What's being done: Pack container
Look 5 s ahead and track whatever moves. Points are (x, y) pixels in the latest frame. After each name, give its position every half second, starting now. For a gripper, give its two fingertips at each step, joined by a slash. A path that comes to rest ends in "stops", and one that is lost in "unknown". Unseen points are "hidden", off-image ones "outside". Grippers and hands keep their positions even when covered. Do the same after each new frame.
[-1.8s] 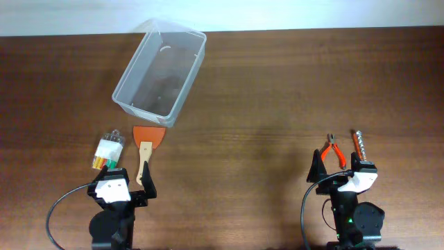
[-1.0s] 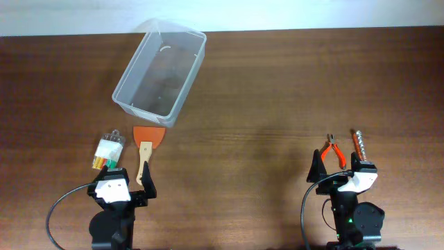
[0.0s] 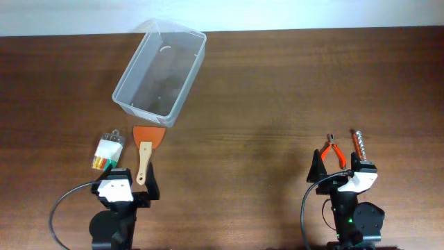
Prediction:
clear plastic container: (160, 74) (160, 74) (160, 74) (160, 74) (160, 74) (163, 75) (178, 77) (185, 70) (203, 70) (232, 85) (235, 105)
robot's left gripper: (110, 166)/(147, 163) (124, 159)/(160, 163) (107, 127)/(146, 120) (139, 122)/(170, 107) (132, 123)/(158, 100) (139, 132)/(162, 114) (152, 121)/(155, 118) (151, 115)/(152, 114) (147, 90)/(148, 89) (170, 113)/(171, 113) (183, 121)/(184, 120)

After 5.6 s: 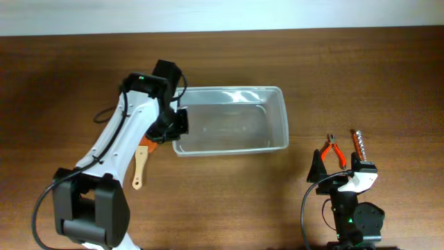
robot's left gripper: (176, 139)/(177, 139) (171, 133)/(172, 133) (174, 138)/(175, 138) (160, 139)/(191, 133) (118, 97)/(153, 86) (89, 92)/(127, 78) stops
robot's right gripper: (317, 151)/(351, 153) (317, 151)/(351, 153) (317, 151)/(351, 153) (317, 151)/(351, 153) (317, 151)/(351, 153) (317, 151)/(351, 153) (317, 151)/(351, 153) (317, 151)/(351, 153) (326, 144)/(362, 146) (351, 89)/(399, 93) (327, 89)/(367, 91)

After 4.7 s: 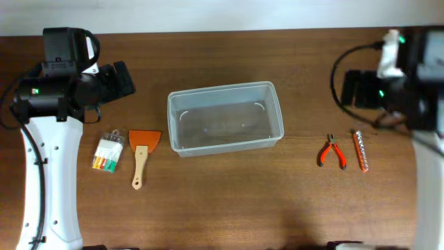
robot's right gripper: (344, 85)/(389, 88) (324, 93)/(362, 95) (324, 97)/(361, 100) (344, 117)/(386, 124) (341, 132)/(372, 140) (327, 153)/(353, 159) (320, 149)/(342, 156) (310, 152)/(332, 160) (310, 154)/(331, 162) (323, 155)/(342, 165) (326, 156)/(340, 163)

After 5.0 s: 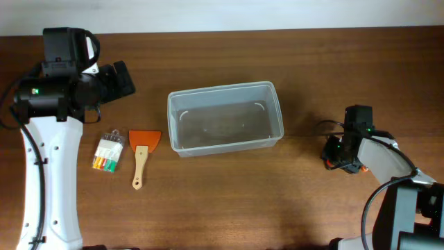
orange-handled pliers: (335, 154) (336, 156) (336, 152) hidden hidden (262, 89) stops
robot's right gripper: (326, 156)/(340, 163) (330, 159)/(333, 160) (332, 155)/(332, 155) (334, 106)/(334, 107) (273, 104)/(273, 104) (262, 106)/(279, 103) (297, 97)/(321, 99) (352, 109)/(378, 116) (355, 137)/(383, 141) (348, 147)/(371, 148) (348, 147)/(368, 149)

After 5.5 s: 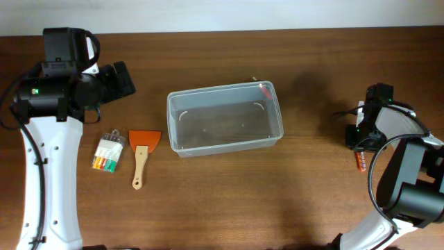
orange socket rail: (359, 151) (361, 140) (356, 112) (320, 98) (283, 110) (246, 122) (230, 128) (229, 130) stops
robot's right gripper: (354, 148)/(362, 149) (355, 149)/(357, 149) (362, 108)/(364, 108) (302, 85)/(304, 84) (242, 104)/(244, 103) (232, 119)/(233, 118) (227, 121)/(228, 120) (221, 126)/(232, 118) (216, 125)/(223, 121) (197, 133)/(197, 133) (186, 134)/(186, 134)

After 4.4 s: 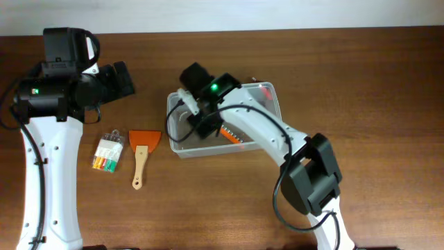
robot's right gripper: (202, 131)/(204, 130) (188, 135)/(188, 135) (176, 139)/(199, 120) (247, 65)/(279, 61) (291, 64)/(324, 66) (264, 62)/(296, 60) (261, 68)/(292, 65) (255, 80)/(284, 77) (254, 89)/(282, 85) stops

